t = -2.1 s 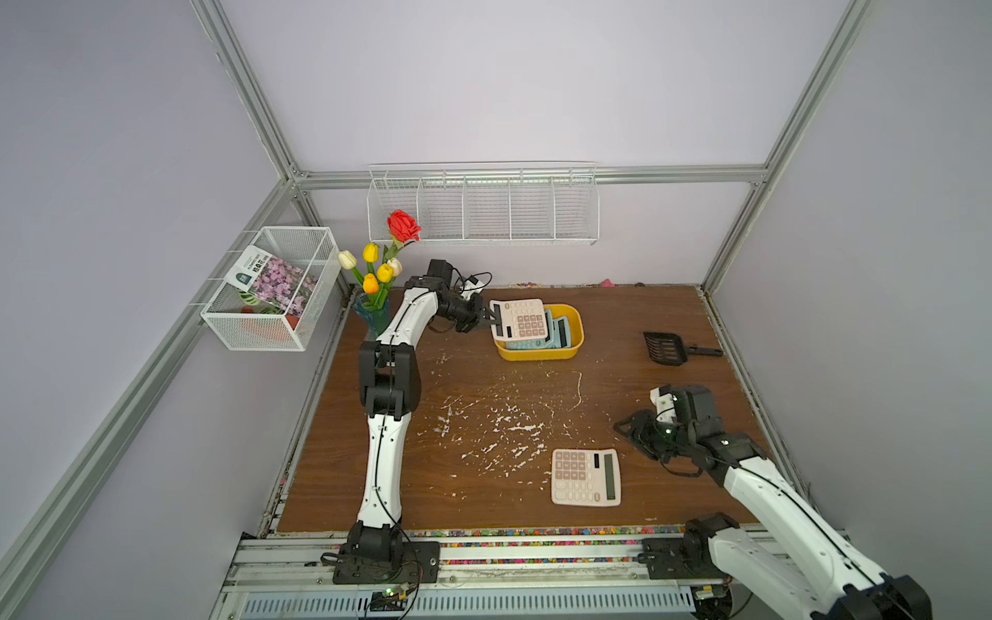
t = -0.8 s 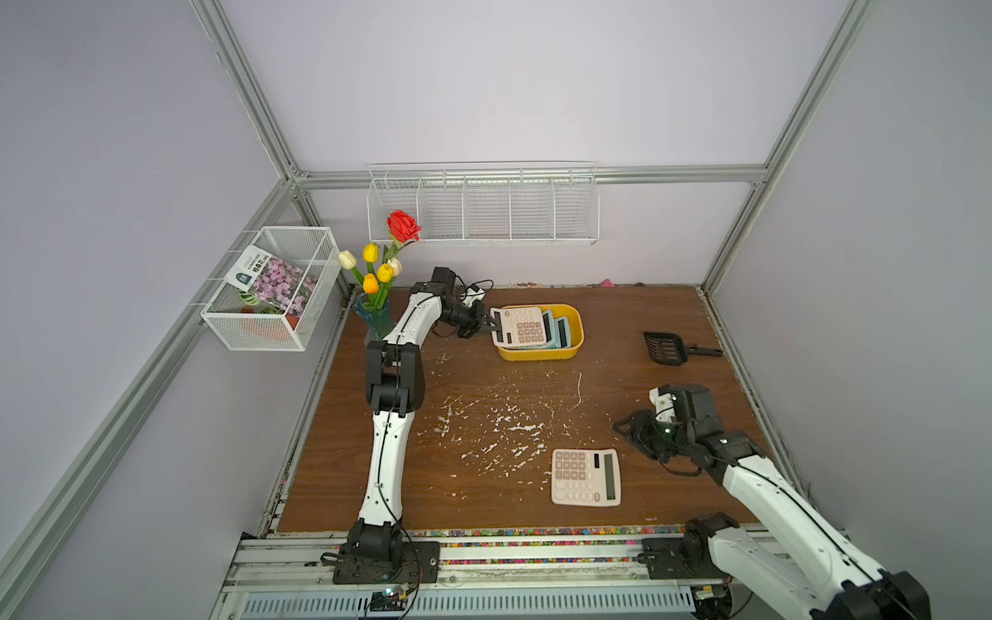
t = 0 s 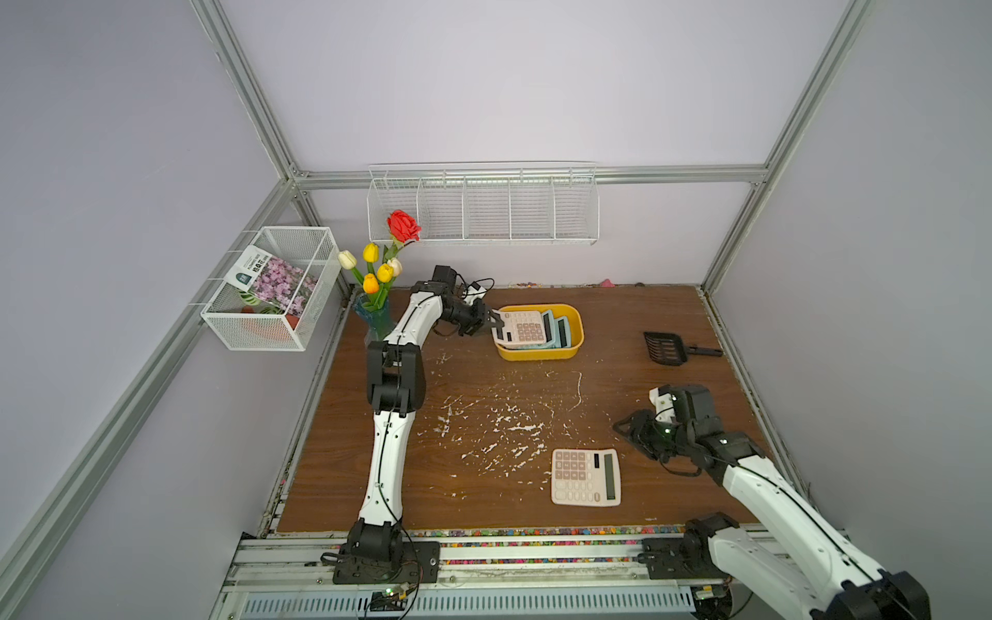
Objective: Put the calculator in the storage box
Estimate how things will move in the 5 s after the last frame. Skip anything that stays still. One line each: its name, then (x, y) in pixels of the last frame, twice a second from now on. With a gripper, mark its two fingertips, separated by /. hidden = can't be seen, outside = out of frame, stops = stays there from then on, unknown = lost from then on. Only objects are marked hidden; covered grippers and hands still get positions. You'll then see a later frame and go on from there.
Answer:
pink calculator: (586, 477) (586, 477) (586, 477) (586, 477) (586, 477) (586, 477) (586, 477) (586, 477) (586, 477) (584, 464) (580, 430)
robot's left gripper: (500, 330)/(506, 325) (499, 327)/(505, 322) (499, 326)/(506, 319) (498, 326)/(506, 319) (490, 328)/(499, 321) (488, 330)/(498, 324) (482, 311)/(494, 305) (466, 333)/(481, 329) (454, 346)/(469, 342) stops
robot's right gripper: (612, 425)/(621, 435) (612, 425)/(621, 435) (612, 425)/(621, 435) (612, 425)/(621, 435) (612, 425)/(621, 435) (612, 425)/(621, 435) (613, 426)/(622, 435) (615, 453)/(624, 464) (609, 470)/(618, 480) (608, 471)/(612, 476) (612, 454)/(614, 456)

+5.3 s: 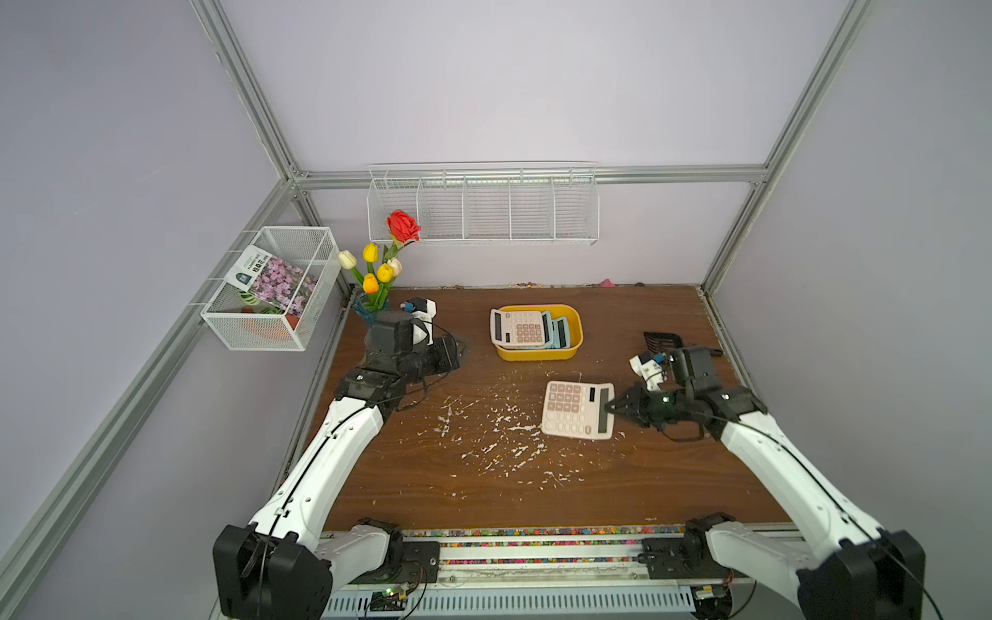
pink calculator: (578, 409) (548, 339) (534, 318) stops
robot's left gripper: (453, 347)/(468, 343) (450, 349)/(466, 345) (450, 351)/(466, 347) (449, 351)/(465, 347) (450, 352)/(466, 348) (451, 354)/(467, 350) (451, 354)/(467, 350) (452, 355)/(467, 350) (451, 355)/(467, 350) (413, 335)/(438, 330) (375, 363)/(414, 350)
robot's right gripper: (604, 408)/(606, 410) (572, 328)/(574, 329) (556, 313)/(557, 314) (552, 313)/(554, 314) (550, 315)/(552, 316) (550, 318)/(552, 319) (553, 315)/(554, 316) (551, 314)/(555, 318) (551, 312)/(562, 320) (586, 331)/(615, 332) (632, 369)/(669, 371)

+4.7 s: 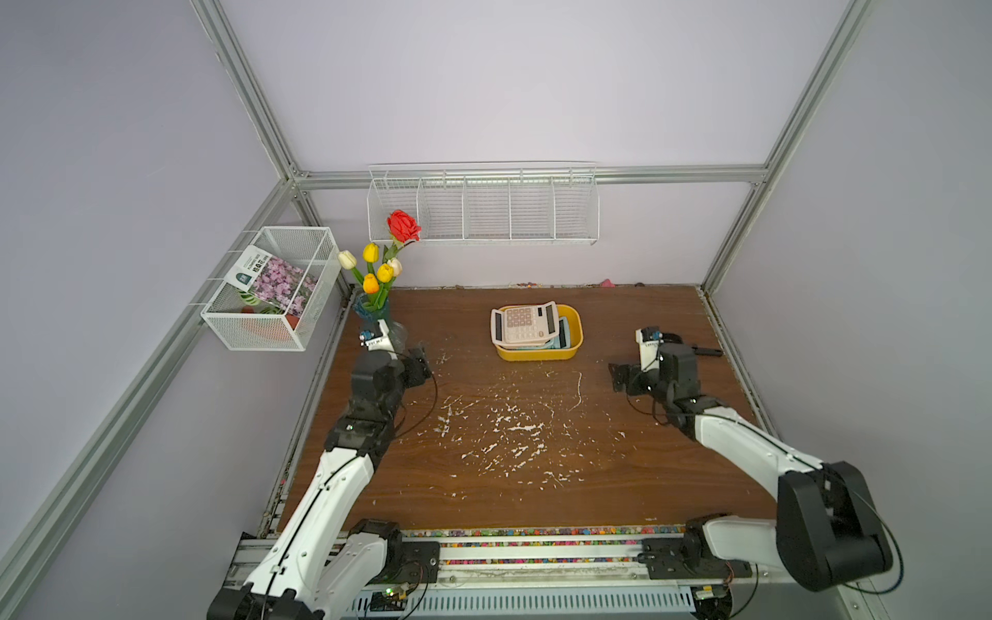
robot's left gripper: (391, 352)/(421, 343) (374, 368)/(412, 355) (363, 362)/(402, 351) (364, 375)/(401, 364) stops
robot's right gripper: (609, 363)/(643, 361) (637, 370)/(675, 373) stops

